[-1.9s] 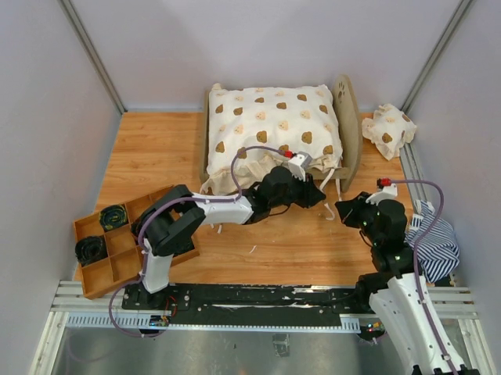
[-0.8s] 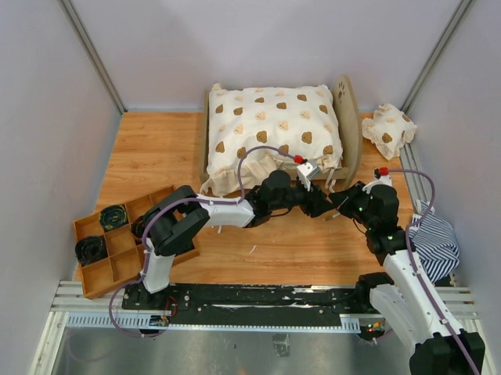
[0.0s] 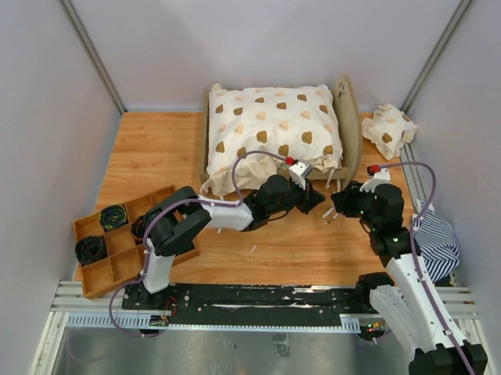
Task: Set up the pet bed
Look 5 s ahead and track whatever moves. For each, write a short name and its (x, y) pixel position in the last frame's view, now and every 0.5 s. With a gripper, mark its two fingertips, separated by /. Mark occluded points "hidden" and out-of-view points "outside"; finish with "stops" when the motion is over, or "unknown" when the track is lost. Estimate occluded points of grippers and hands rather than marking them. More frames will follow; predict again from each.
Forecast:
robot's left gripper: (325, 198)/(325, 198) (315, 194)/(319, 196) (311, 199)/(316, 202) (292, 196)/(298, 200) (268, 197)/(276, 201) (267, 197)/(276, 202) (266, 198)/(275, 203) (266, 198)/(275, 203) (271, 204)/(280, 209) (292, 209)/(300, 214) (316, 203)/(324, 210)
robot's right gripper: (333, 195)/(340, 196) (341, 191)/(350, 189) (342, 203)/(350, 204) (333, 206)/(338, 199) (336, 215)/(337, 207) (336, 217)/(335, 209) (337, 218)/(337, 216) (340, 206)/(340, 206) (338, 195)/(339, 195) stops

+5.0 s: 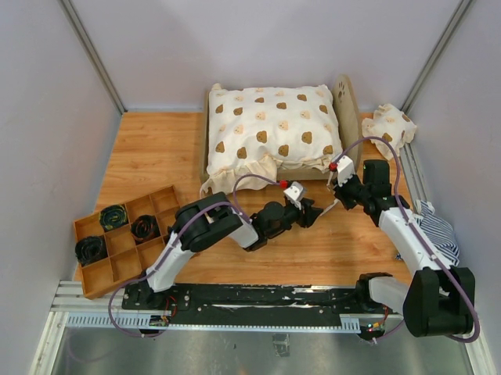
robot's left gripper: (315, 203)/(323, 209) (326, 206)/(333, 211) (323, 214)/(323, 214) (320, 216)/(320, 216) (320, 217)/(320, 217) (320, 217)/(320, 217) (311, 214)/(317, 217) (309, 181)/(318, 183) (318, 172)/(325, 173) (323, 172)/(323, 172) (325, 169)/(325, 169)
robot's right gripper: (335, 195)/(336, 194) (335, 194)/(335, 193) (338, 188)/(338, 188) (343, 181)/(343, 181) (337, 179)/(337, 179) (328, 176)/(328, 176) (328, 175)/(328, 175) (326, 177)/(326, 176) (326, 176)/(326, 176) (327, 176)/(327, 176) (325, 186)/(334, 180)

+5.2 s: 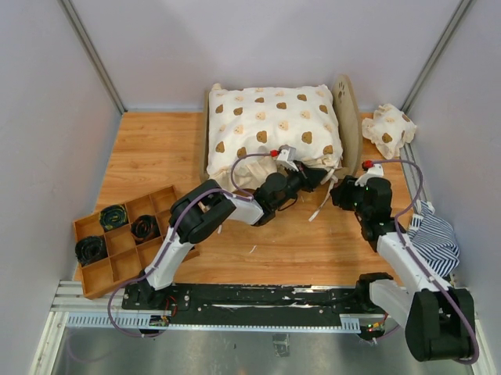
robot's left gripper: (326, 171)/(326, 171) (327, 171)/(327, 171) (334, 161)/(334, 161) (347, 134)/(347, 134) (343, 122)/(343, 122) (349, 140)/(350, 140) (332, 200)/(343, 213) (274, 169)/(291, 178) (257, 181)/(272, 188) (264, 179)/(276, 184) (260, 178)/(260, 178)
robot's right gripper: (332, 190)/(342, 192) (321, 193)/(329, 197) (329, 191)/(330, 191) (346, 186)/(346, 186) (344, 187)/(344, 188) (344, 187)/(345, 188) (360, 179)/(368, 185) (335, 173)/(345, 176) (333, 167)/(340, 173) (335, 170)/(335, 170) (348, 172)/(348, 172)

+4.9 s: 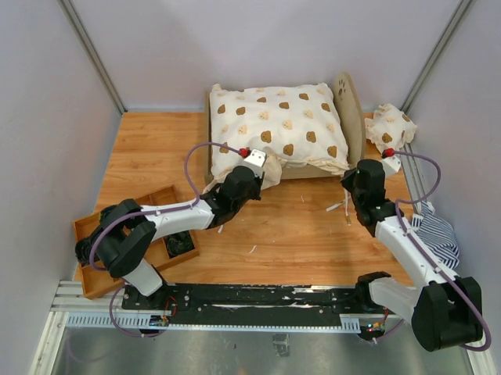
robot's left gripper: (261, 179)/(261, 179) (258, 177)/(258, 177) (258, 175)/(270, 179) (268, 177)/(283, 181) (267, 179)/(278, 181) (268, 179)/(268, 179) (258, 174)/(258, 174) stops
robot's right gripper: (347, 172)/(348, 172) (359, 175)/(359, 175) (354, 170)/(363, 173) (319, 165)/(332, 163) (320, 165)/(329, 163) (333, 163)/(333, 163) (337, 166)/(340, 165) (324, 170)/(333, 166) (322, 178)/(328, 170) (327, 169)/(328, 168) (340, 168)/(340, 168)

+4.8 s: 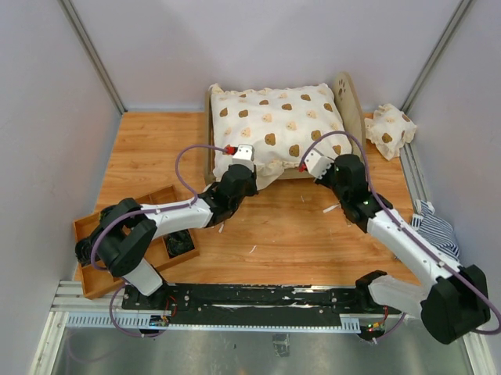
robot's left gripper: (255, 174)/(255, 174) (251, 172)/(251, 172) (250, 168)/(263, 171) (252, 176)/(267, 180) (249, 176)/(249, 176) (242, 173)/(242, 173) (235, 167)/(245, 169) (235, 166)/(247, 168) (214, 167)/(221, 167) (198, 148)/(221, 147) (188, 138)/(207, 136)
robot's right gripper: (335, 167)/(336, 166) (348, 179)/(348, 179) (319, 177)/(327, 169) (315, 172)/(315, 172) (320, 175)/(320, 175) (322, 179)/(322, 179) (318, 190)/(324, 182) (310, 172)/(319, 167) (323, 182)/(332, 179) (335, 154)/(352, 151) (348, 138)/(368, 136)

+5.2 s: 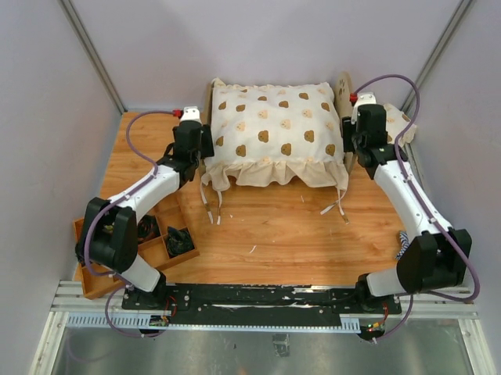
large bear-print mattress cushion: (276, 134) (274, 141) (276, 150) stops
wooden pet bed frame: (279, 130) (277, 135) (280, 144) stops
small bear-print pillow: (389, 130) (389, 130) (389, 130) (389, 130) (389, 131) (388, 131) (389, 132) (391, 133) (363, 97) (316, 122) (314, 130)
robot's left gripper: (191, 145)/(208, 143) (199, 159)/(202, 159) (192, 161)/(208, 160) (191, 159)/(216, 162) (195, 178)/(218, 185) (190, 175)/(214, 183) (184, 175)/(209, 181) stops
robot's right gripper: (350, 140)/(363, 138) (354, 148)/(358, 148) (356, 158)/(373, 155) (384, 121)/(407, 124) (382, 124)/(399, 131) (387, 119)/(400, 127) (391, 127)/(391, 127) (394, 127)/(394, 127) (372, 88)/(373, 88) (320, 117)/(323, 116) (309, 121)/(326, 117)

